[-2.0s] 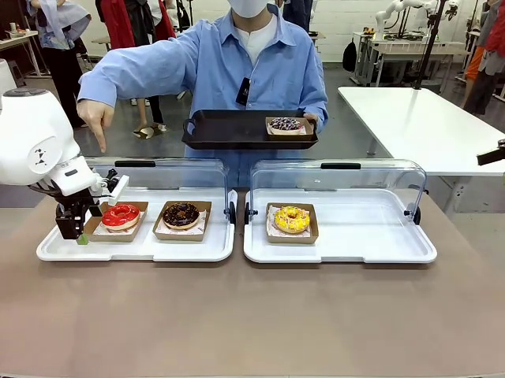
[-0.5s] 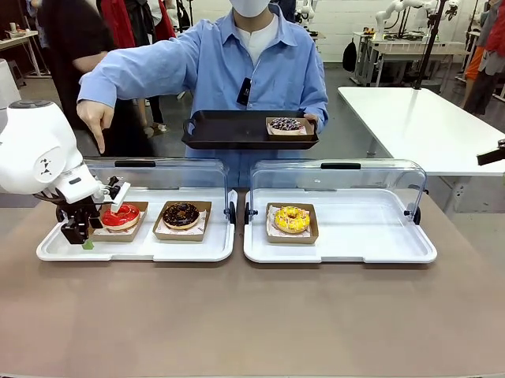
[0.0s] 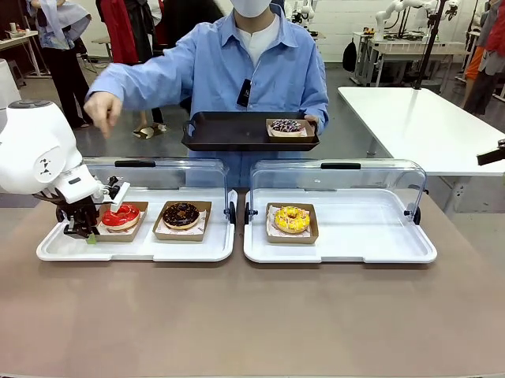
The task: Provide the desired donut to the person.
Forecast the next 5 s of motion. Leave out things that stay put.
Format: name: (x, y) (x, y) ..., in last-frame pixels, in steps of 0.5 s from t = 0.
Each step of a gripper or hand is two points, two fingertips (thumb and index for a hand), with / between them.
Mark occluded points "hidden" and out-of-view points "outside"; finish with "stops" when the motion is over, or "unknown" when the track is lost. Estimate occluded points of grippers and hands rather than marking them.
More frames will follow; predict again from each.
red glazed donut in a cardboard box: (117, 221) (110, 221) (99, 220) (61, 196) (37, 176) (36, 160) (40, 148) (45, 137) (63, 118) (132, 78) (183, 88)
black serving tray: (251, 132) (251, 133) (249, 134) (247, 132) (245, 130) (242, 129) (238, 135) (233, 142) (229, 148) stops
chocolate donut with white and purple sprinkles in a cardboard box: (290, 130) (290, 131) (288, 132) (287, 130) (287, 128) (288, 126) (286, 133) (284, 141) (283, 147) stops
hand on the left: (112, 125)/(107, 138) (171, 124)/(170, 137) (193, 121)/(188, 135) (192, 120)/(186, 133) (188, 119)/(182, 132) (181, 119)/(175, 133) (175, 123)/(168, 137) (168, 129)/(160, 143) (163, 133)/(154, 147) (161, 132)/(155, 147) (159, 130)/(155, 146)
hand on the right: (305, 117)/(314, 131) (304, 118)/(314, 132) (304, 119)/(312, 133) (303, 117)/(312, 132) (304, 115)/(313, 129) (306, 110)/(316, 125) (306, 116)/(316, 131) (306, 124)/(316, 139) stops
robot's left gripper: (92, 244)/(96, 237) (94, 241)/(94, 241) (77, 235)/(77, 235) (5, 229)/(6, 228) outside outside outside outside (9, 134)/(10, 133) (97, 83)/(97, 83) (153, 93)/(153, 93)

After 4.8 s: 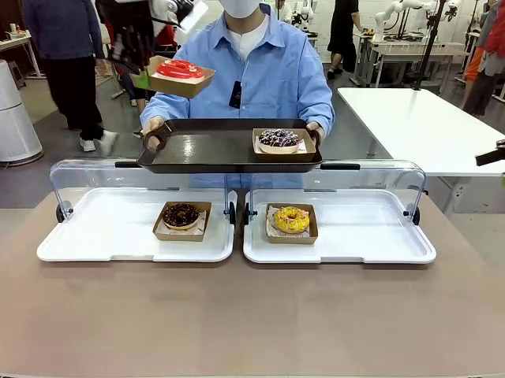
red glazed donut in a cardboard box: (178, 76) (190, 107) (197, 124) (202, 138) (202, 140) (200, 142) (199, 141) (203, 136) (219, 132) (246, 128) (303, 123)
black serving tray: (230, 146) (228, 145) (227, 145) (226, 144) (226, 144) (226, 145) (226, 144) (230, 140) (245, 136) (268, 131) (315, 123)
chocolate donut with white and purple sprinkles in a cardboard box: (283, 145) (281, 144) (280, 144) (279, 144) (279, 144) (277, 145) (276, 143) (278, 139) (288, 133) (306, 126) (345, 113)
hand on the left: (159, 130)/(155, 146) (157, 129)/(154, 146) (158, 129)/(154, 145) (159, 128)/(154, 145) (158, 129)/(154, 145) (154, 130)/(152, 146) (152, 130)/(151, 146) (160, 125)/(157, 142) (177, 122)/(176, 139) (204, 121)/(207, 138) (267, 123)/(273, 138)
hand on the right: (307, 127)/(316, 143) (305, 127)/(314, 141) (304, 127)/(313, 141) (304, 127)/(312, 141) (303, 127)/(312, 141) (301, 127)/(310, 142) (299, 125)/(308, 140) (300, 123)/(310, 137) (305, 120)/(314, 132) (314, 114)/(322, 123) (338, 101)/(343, 108)
robot's left gripper: (139, 82)/(140, 81) (163, 113)/(163, 113) (177, 133)/(177, 132) (173, 149)/(185, 133) (172, 149)/(186, 129) (172, 148)/(187, 127) (147, 145)/(168, 125) (66, 186)/(96, 161) (44, 198)/(75, 172) (45, 196)/(75, 170) (54, 181)/(84, 153)

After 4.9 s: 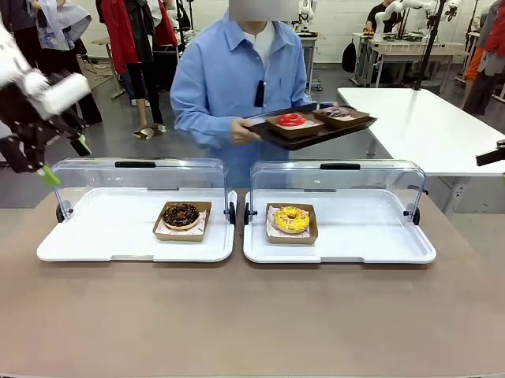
red glazed donut in a cardboard box: (294, 124) (343, 115) (377, 112) (408, 120) (429, 131) (439, 137) stops
black serving tray: (308, 125) (346, 114) (372, 110) (403, 118) (423, 128) (432, 134) stops
chocolate donut with white and purple sprinkles in a cardboard box: (341, 116) (361, 103) (374, 99) (395, 107) (415, 116) (425, 122) stops
hand on the left: (253, 124)/(260, 139) (320, 121)/(326, 131) (372, 125)/(370, 131) (415, 135)/(407, 140) (439, 146)/(432, 151) (448, 149)/(442, 156) stops
hand on the right: (335, 103)/(340, 110) (348, 94)/(356, 99) (350, 92)/(358, 95) (371, 103)/(376, 106) (392, 111)/(396, 114) (402, 115)/(406, 119) stops
robot's left gripper: (57, 188)/(87, 162) outside/(28, 136) outside/(13, 160) (8, 190)/(34, 170) stops

